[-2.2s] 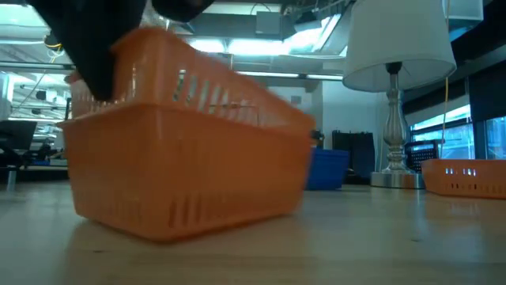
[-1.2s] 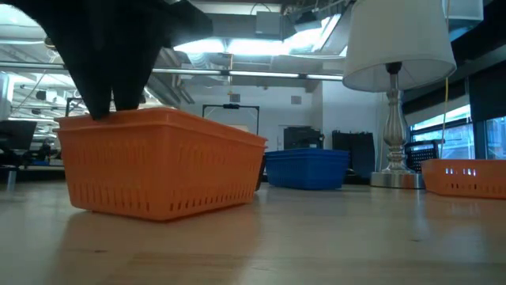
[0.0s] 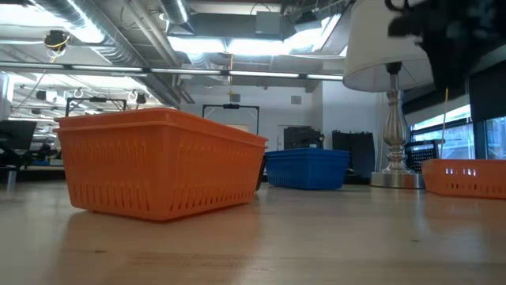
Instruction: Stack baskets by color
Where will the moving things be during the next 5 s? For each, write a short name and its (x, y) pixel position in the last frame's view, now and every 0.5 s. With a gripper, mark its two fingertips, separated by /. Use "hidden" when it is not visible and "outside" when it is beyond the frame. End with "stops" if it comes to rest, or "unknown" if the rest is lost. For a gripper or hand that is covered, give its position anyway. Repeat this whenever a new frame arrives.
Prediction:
orange plastic basket: (470, 178) (470, 178) (464, 177) (450, 175) (413, 154) (340, 105) (267, 57) (211, 28) (185, 37) (164, 60) (162, 107)
right gripper: (440, 90)/(457, 89) (432, 126)/(447, 126) (424, 153)/(436, 153) (415, 167)/(424, 164) (388, 155)/(393, 150) (332, 105)/(335, 99) (277, 55)/(276, 47) (242, 25)/(240, 17) (236, 43)/(232, 35) (224, 85)/(221, 79) (225, 128)/(220, 122)

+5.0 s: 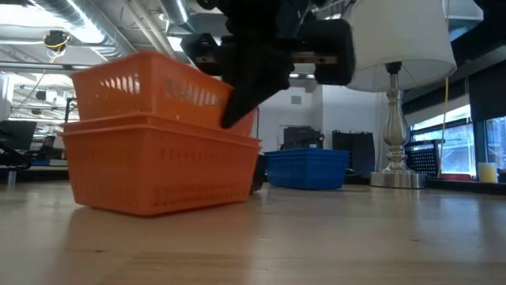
orange plastic basket: (161, 169) (153, 169) (153, 169) (153, 169) (159, 165) (187, 144) (214, 157) (241, 170) (252, 175) stops
orange plastic basket: (161, 159) (153, 158) (153, 158) (153, 158) (158, 154) (183, 135) (212, 146) (241, 158) (252, 162) stops
orange plastic basket: (162, 107) (155, 127) (154, 134) (154, 142) (158, 144) (179, 125) (210, 135) (240, 146) (252, 150) stops
right gripper: (225, 128)/(220, 122) (220, 126)/(210, 117) (168, 113)/(167, 111) (115, 100)/(123, 105) (86, 91)/(101, 101) (146, 99)/(162, 107) outside outside outside outside outside

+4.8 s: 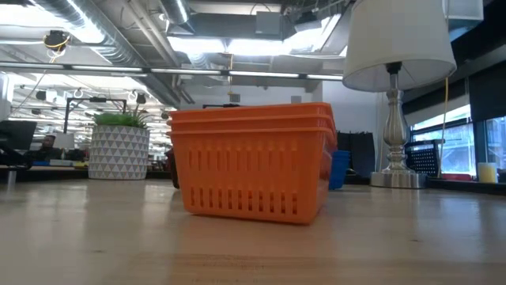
black plastic basket: hidden hidden hidden hidden hidden (8, 127) (75, 110) (142, 94) (209, 78) hidden hidden
left gripper: outside outside outside outside outside (20, 99)/(28, 95) (75, 92)/(82, 89) (130, 86)/(137, 83) (185, 79)/(192, 78) (191, 103)/(198, 101) (197, 127)/(204, 125)

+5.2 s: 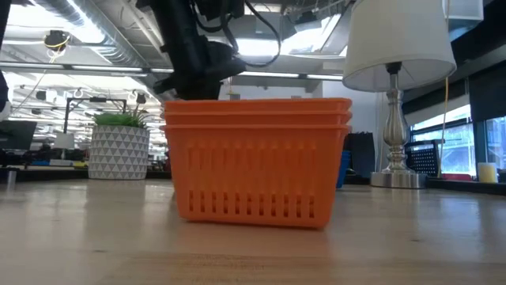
orange plastic basket: (255, 175) (264, 175) (271, 175) stops
orange plastic basket: (256, 162) (264, 161) (271, 160) stops
orange plastic basket: (257, 148) (265, 147) (272, 146) stops
black plastic basket: hidden hidden (213, 147) (213, 148) (204, 165) stops
left gripper: (199, 136)/(206, 135) (198, 136)/(205, 135) (198, 136)/(205, 135) (198, 138)/(205, 136) (194, 136)/(210, 135) (188, 46)/(196, 43) outside outside outside outside outside

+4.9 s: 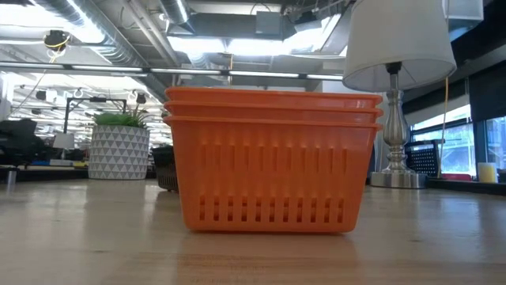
black plastic basket: hidden hidden hidden hidden hidden hidden (474, 24) (323, 28) (268, 38) (258, 45) (257, 44)
left gripper: outside outside outside outside outside outside (133, 52)/(138, 48) (140, 98)/(146, 94) (146, 133)/(151, 129) (160, 159)/(166, 155) (176, 155)/(182, 151)
right gripper: outside outside outside outside outside outside outside (280, 33)/(275, 28) (265, 40)/(261, 34) (255, 46)/(251, 39) (256, 52)/(251, 46)

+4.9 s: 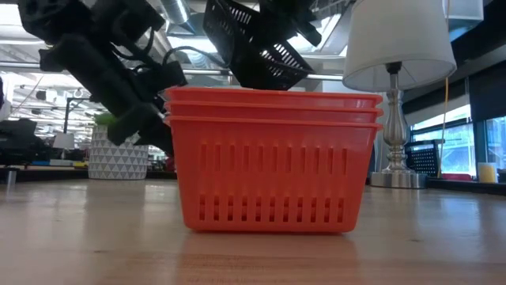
left gripper: (180, 164)/(186, 160) (160, 121)/(165, 116) (139, 78)/(145, 73) (123, 56)/(131, 48) (109, 47)/(122, 36) (96, 39)/(113, 24) outside outside outside (113, 41)/(125, 17) (97, 54)/(108, 27)
right gripper: (255, 45)/(251, 39) (258, 81)/(252, 76) (261, 116)/(253, 113) outside outside outside outside outside outside (431, 23)/(423, 6) (447, 44)/(438, 20)

